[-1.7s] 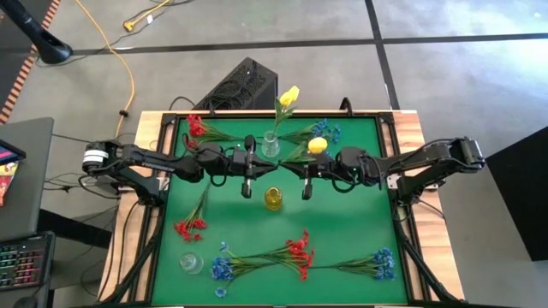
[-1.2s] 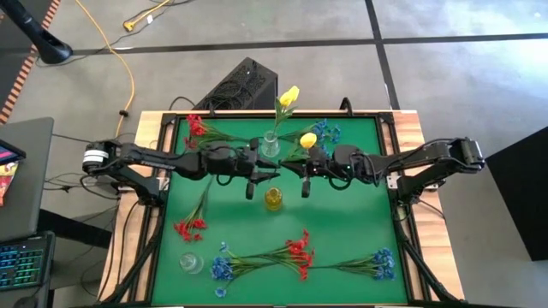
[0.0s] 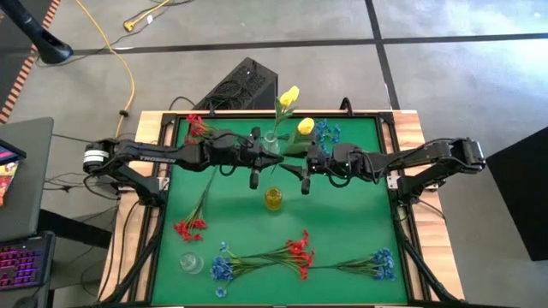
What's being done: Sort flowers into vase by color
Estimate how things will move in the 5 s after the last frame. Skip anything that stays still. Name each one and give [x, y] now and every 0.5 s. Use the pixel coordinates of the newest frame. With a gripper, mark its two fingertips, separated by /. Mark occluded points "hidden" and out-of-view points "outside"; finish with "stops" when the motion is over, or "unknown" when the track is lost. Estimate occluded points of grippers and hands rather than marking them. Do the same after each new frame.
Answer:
yellow tulip: [294, 142] [282, 106] [251, 86] [251, 89] [259, 91] [263, 93] [268, 96] [270, 99] [274, 107] [274, 111] [273, 115]
robot's left gripper: [283, 159]/[283, 159] [277, 130]/[277, 130] [258, 109]/[258, 109] [260, 112]/[260, 112] [266, 113]/[266, 113] [267, 116]/[267, 116] [269, 119]/[269, 119] [270, 122]/[270, 122] [272, 130]/[272, 131] [265, 128]/[268, 136] [249, 132]/[252, 141]
robot's right gripper: [279, 165]/[282, 154] [298, 166]/[302, 154] [299, 168]/[302, 156] [296, 165]/[299, 153] [297, 167]/[300, 155] [297, 167]/[300, 155] [296, 166]/[299, 155] [296, 167]/[299, 155] [296, 167]/[299, 155] [297, 167]/[300, 155] [299, 176]/[303, 166]

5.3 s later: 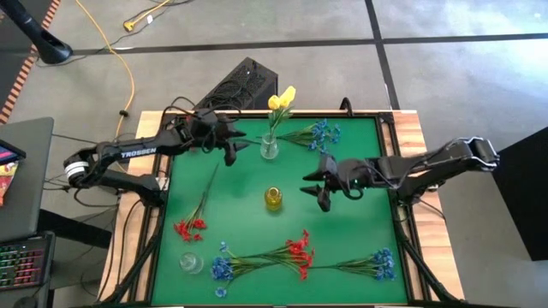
robot's left gripper: [246, 136]/[249, 145] [245, 137]/[247, 147] [246, 136]/[248, 146] [238, 137]/[241, 146] [240, 133]/[243, 142] [243, 130]/[245, 139] [238, 133]/[239, 141] [231, 138]/[232, 142] [232, 135]/[232, 135] [236, 124]/[236, 124] [228, 114]/[228, 114]
robot's right gripper: [300, 191]/[303, 181] [312, 219]/[314, 209] [317, 226]/[317, 214] [317, 227]/[317, 215] [323, 225]/[324, 213] [328, 227]/[329, 216] [329, 230]/[330, 219] [329, 230]/[330, 219] [328, 229]/[329, 218] stops

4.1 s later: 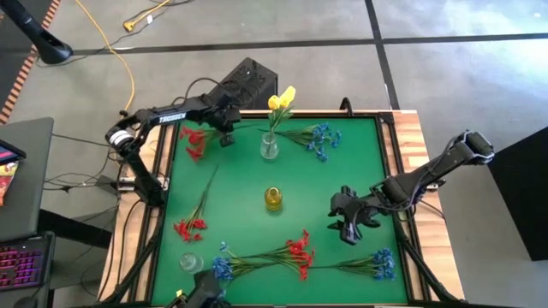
red flower bunch: [208, 138] [210, 132] [206, 133] [205, 157] [217, 182] [235, 207] [245, 218] [246, 218] [247, 220] [248, 224] [253, 209]
robot's left gripper: [233, 130]/[233, 130] [236, 123]/[236, 123] [227, 119]/[227, 119] [231, 150]/[231, 150] [236, 171]/[236, 171] [253, 181]/[253, 181] [269, 192]/[269, 192] [270, 191]/[270, 191] [270, 191]/[270, 192] [264, 160]/[264, 170] [254, 139]/[255, 151]
robot's right gripper: [328, 228]/[329, 216] [327, 227]/[328, 215] [324, 222]/[326, 211] [322, 219]/[324, 208] [317, 217]/[315, 204] [303, 198]/[303, 187] [288, 185]/[287, 179] [278, 180]/[277, 174] [276, 182]/[276, 181] [278, 188]/[278, 188] [287, 197]/[287, 197]

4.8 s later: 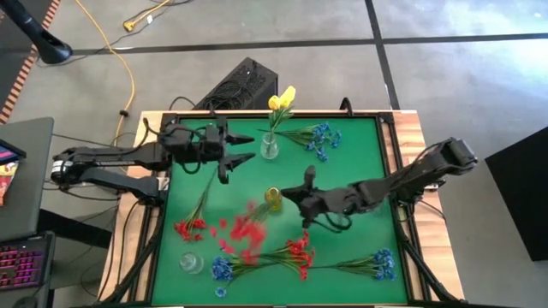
red flower bunch: [248, 226] [259, 190] [269, 154] [268, 153] [267, 150] [266, 145] [265, 141] [258, 144] [255, 147] [266, 150] [277, 151]
robot's left gripper: [254, 139]/[255, 153] [254, 155]/[252, 167] [275, 168]/[274, 181] [282, 164]/[282, 177] [283, 167]/[282, 175] [282, 170]/[282, 170] [281, 167]/[281, 167] [268, 163]/[268, 163] [261, 177]/[261, 177] [273, 177]/[273, 177] [276, 176]/[276, 176]
robot's right gripper: [281, 192]/[281, 192] [289, 189]/[289, 188] [280, 182]/[280, 181] [280, 181]/[280, 180] [280, 177]/[280, 176] [280, 177]/[280, 175] [281, 182]/[282, 169] [298, 186]/[299, 170] [303, 196]/[303, 180] stops

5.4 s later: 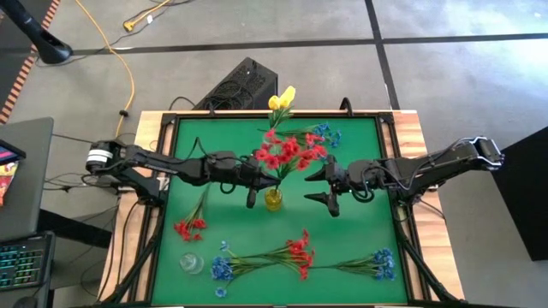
red flower bunch: [288, 158] [289, 163] [293, 173] stops
red flower bunch: [287, 255] [287, 255] [287, 255] [287, 255] [287, 255] [287, 255] [287, 255] [287, 255] [289, 255] [297, 243] [282, 248]
robot's left gripper: [280, 182]/[280, 182] [279, 187]/[279, 187] [272, 189]/[272, 196] [251, 201]/[249, 209] [250, 235]/[247, 245] [262, 247]/[260, 257] [267, 248]/[265, 257] [264, 250]/[263, 259] [264, 255]/[264, 256] [272, 239]/[272, 239] [267, 237]/[267, 237]
robot's right gripper: [304, 196]/[305, 180] [304, 196]/[305, 180] [304, 196]/[305, 180] [304, 197]/[305, 180] [308, 204]/[308, 188] [310, 208]/[310, 191] stops

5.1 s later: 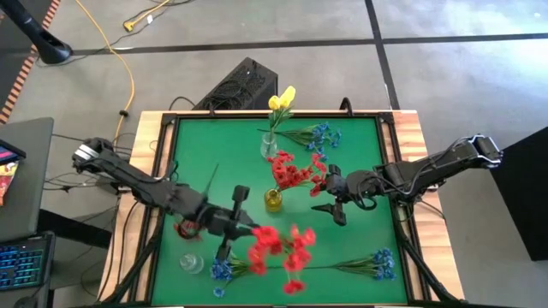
red flower bunch: [277, 251] [262, 203] [246, 155] [241, 129] [251, 131] [247, 134] [217, 166] [226, 195] [236, 213] [243, 210] [244, 205]
robot's left gripper: [266, 232]/[266, 232] [247, 183]/[247, 183] [245, 158]/[245, 158] [247, 150]/[247, 150] [257, 156]/[257, 156] [258, 159]/[258, 159] [232, 186]/[232, 186] [239, 216]/[239, 216] [243, 221]/[243, 221] [247, 220]/[247, 220] [248, 219]/[248, 219]
robot's right gripper: [311, 208]/[311, 192] [312, 212]/[312, 195] [312, 211]/[311, 194] [312, 209]/[311, 193] [314, 202]/[314, 201] [312, 198]/[312, 197] [309, 227]/[309, 226] [291, 257]/[290, 255] [271, 254]/[270, 248] [266, 245]/[265, 231] [262, 233]/[262, 221]

